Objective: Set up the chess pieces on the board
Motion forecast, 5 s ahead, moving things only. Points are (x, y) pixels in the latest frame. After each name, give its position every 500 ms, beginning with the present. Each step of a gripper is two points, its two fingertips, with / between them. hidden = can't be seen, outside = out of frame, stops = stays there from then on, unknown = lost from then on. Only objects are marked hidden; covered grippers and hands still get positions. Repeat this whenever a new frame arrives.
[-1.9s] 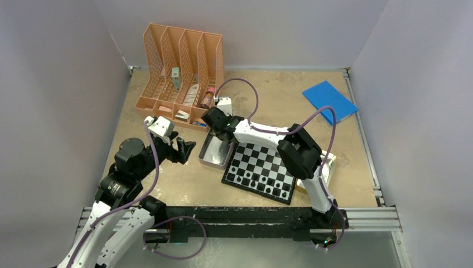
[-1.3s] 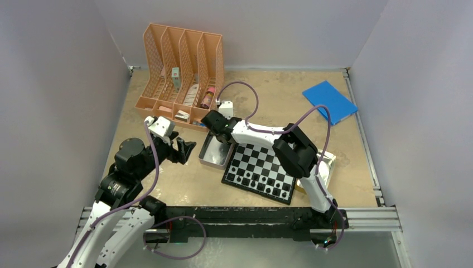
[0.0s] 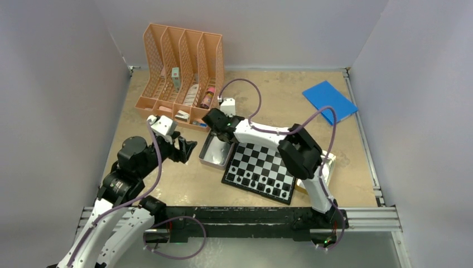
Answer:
white chess piece: hidden hidden hidden hidden (222, 157) (224, 152) (229, 145) (249, 134) hidden hidden (297, 144)
robot's left gripper: (181, 132)/(196, 141) (204, 145)/(211, 159) (221, 149)/(220, 165) (225, 153)/(221, 168) (226, 156)/(225, 161) (230, 149)/(231, 154) (228, 144)/(230, 154) (220, 140)/(226, 163) (215, 144)/(222, 169) (216, 148)/(221, 173) (217, 150)/(221, 176)
robot's right gripper: (229, 129)/(230, 129) (231, 135)/(232, 134) (226, 159)/(227, 158) (222, 163)/(223, 162) (223, 159)/(224, 158) (228, 149)/(228, 149) (229, 143)/(230, 142) (257, 130)/(259, 130) (286, 126)/(287, 126) (297, 136)/(299, 136) (299, 140)/(300, 141)

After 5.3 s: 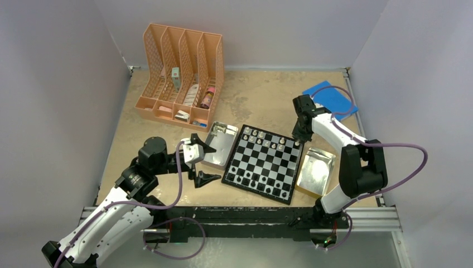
robot's left gripper: (217, 151)/(221, 176) (217, 152)/(221, 177) (217, 152)/(222, 177) (212, 147)/(222, 167) (203, 142)/(219, 156) (187, 133)/(206, 145) (185, 132)/(203, 143) (184, 132)/(202, 144) (184, 133)/(202, 144) stops
robot's right gripper: (299, 139)/(300, 140) (298, 142)/(300, 142) (296, 142)/(301, 145) (290, 119)/(297, 122) (252, 115)/(258, 116) (218, 133)/(224, 131) (213, 132)/(217, 129) (215, 135)/(219, 131) (213, 133)/(216, 130) stops

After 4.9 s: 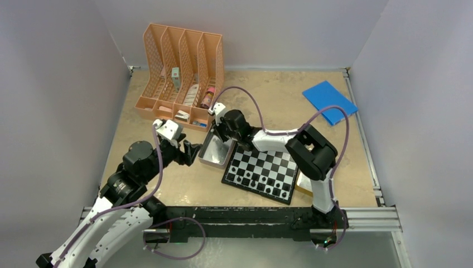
white chess pawn: hidden hidden (222, 154) (222, 157) (222, 161) (222, 162) (222, 159) (223, 153) (225, 149) (228, 139) hidden
robot's left gripper: (187, 134)/(202, 144) (207, 143)/(215, 156) (221, 150)/(221, 167) (221, 151)/(221, 166) (223, 158)/(222, 162) (224, 158)/(223, 168) (224, 160)/(224, 164) (224, 150)/(225, 154) (226, 147)/(227, 151) (224, 141)/(229, 155) (217, 141)/(224, 162)
robot's right gripper: (214, 132)/(214, 132) (216, 135)/(216, 135) (222, 149)/(223, 149) (222, 157)/(223, 157) (224, 160)/(225, 159) (224, 162)/(224, 162) (224, 162)/(224, 162) (224, 152)/(224, 151) (225, 148)/(225, 148) (232, 136)/(232, 136) (266, 119)/(266, 119)

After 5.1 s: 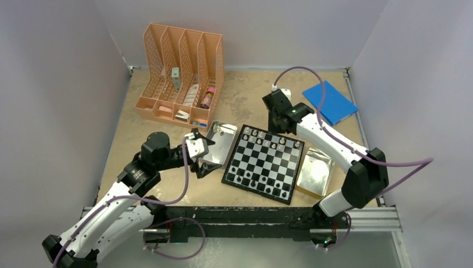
robot's left gripper: (216, 143)/(222, 165) (217, 148)/(221, 171) (217, 149)/(221, 172) (218, 150)/(221, 173) (218, 149)/(221, 173) (218, 149)/(221, 173) (218, 150)/(221, 173) (215, 146)/(221, 168) (205, 133)/(223, 146) (209, 127)/(227, 133) (208, 116)/(228, 116)
robot's right gripper: (274, 129)/(275, 129) (288, 143)/(288, 143) (291, 147)/(291, 147) (289, 148)/(289, 148) (286, 147)/(289, 147) (287, 146)/(289, 146) (288, 147)/(290, 147) (285, 140)/(293, 141) (276, 120)/(292, 122) (271, 124)/(289, 123) (271, 129)/(288, 127)

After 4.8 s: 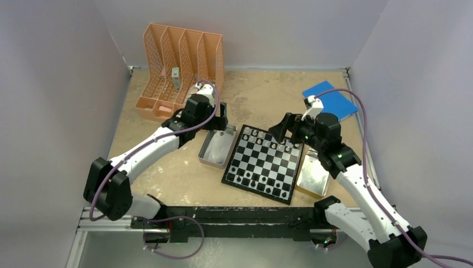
white chess piece: (220, 131) (220, 131) (220, 131) hidden hidden hidden hidden (232, 140) (234, 147) stops
robot's left gripper: (206, 119)/(227, 121) (216, 117)/(228, 115) (216, 127)/(223, 125) (215, 130)/(223, 128) (217, 133)/(223, 132) (219, 135)/(223, 134) (221, 132)/(224, 131) (229, 136)/(231, 139) (232, 148)/(233, 152) stops
robot's right gripper: (270, 129)/(287, 127) (271, 130)/(287, 126) (270, 131)/(286, 127) (269, 132)/(285, 128) (269, 133)/(284, 129) (269, 133)/(285, 129) (268, 133)/(284, 129) (261, 136)/(270, 133) (237, 146)/(241, 142) (234, 145)/(237, 143) (235, 147)/(236, 147)

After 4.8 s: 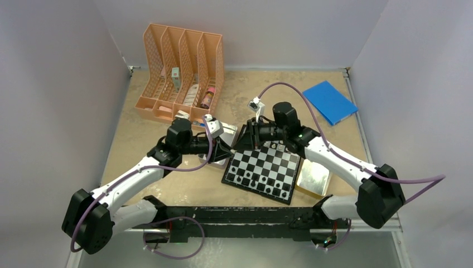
white chess piece: (234, 151) (237, 148) (253, 134) hidden hidden hidden hidden hidden hidden hidden hidden
robot's left gripper: (233, 150)/(234, 154) (233, 145)/(235, 152) (228, 142)/(235, 159) (212, 128)/(226, 146) (200, 132)/(218, 147) stops
robot's right gripper: (234, 147)/(236, 146) (239, 143)/(240, 143) (255, 130)/(257, 130) (268, 126)/(270, 126) (271, 129)/(273, 129) (272, 130)/(274, 130) (269, 133)/(271, 133) stops

